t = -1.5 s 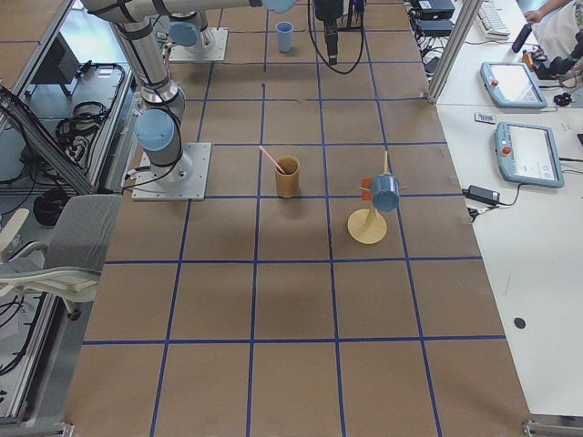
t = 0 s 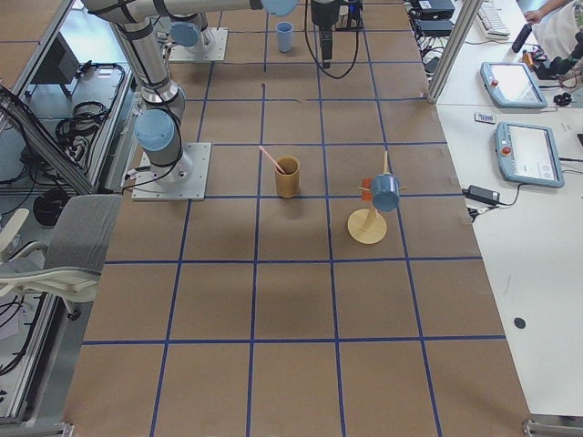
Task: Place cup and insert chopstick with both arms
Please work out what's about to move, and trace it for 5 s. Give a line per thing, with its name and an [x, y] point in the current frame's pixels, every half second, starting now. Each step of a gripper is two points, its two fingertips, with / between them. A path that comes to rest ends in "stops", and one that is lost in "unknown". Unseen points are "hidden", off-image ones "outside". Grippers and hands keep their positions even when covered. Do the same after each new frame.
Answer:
left gripper: [326, 69]/[326, 65] [325, 71]/[325, 66] [325, 72]/[325, 68] [324, 73]/[324, 68] [324, 73]/[324, 69] [323, 74]/[323, 69] [322, 81]/[322, 76] [321, 89]/[321, 84] [311, 105]/[311, 99] [288, 131]/[289, 124] [265, 157]/[267, 149]

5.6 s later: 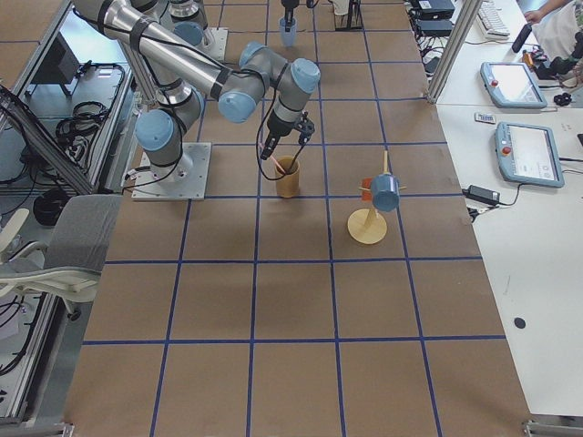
light blue cup: [288, 32] hidden hidden hidden [301, 88] stops
pink chopstick: [280, 167] [283, 157] [287, 148] [290, 135] [291, 110] [292, 90] [294, 71] [296, 51] [294, 52] [292, 54] [291, 57]
left gripper: [264, 159]/[266, 153] [267, 147]/[269, 141] [269, 134]/[271, 130] [272, 119]/[273, 115] [273, 92]/[274, 89] [275, 72]/[276, 69] [277, 53]/[278, 50] [279, 33]/[281, 30] [278, 34]/[280, 31] [277, 36]/[279, 33] [277, 39]/[279, 37]
right gripper: [288, 31]/[288, 25] outside outside outside [302, 86]/[302, 80] outside outside outside outside outside outside

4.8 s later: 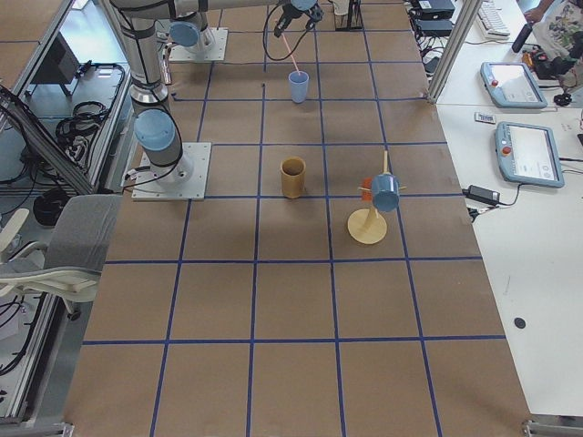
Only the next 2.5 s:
pink chopstick: [291, 55] [291, 61] [291, 67] [290, 70] stops
left gripper: [277, 36]/[279, 34] [278, 43]/[280, 40] [279, 49]/[281, 46] [284, 55]/[285, 50] [291, 60]/[292, 54] [317, 58]/[317, 53]

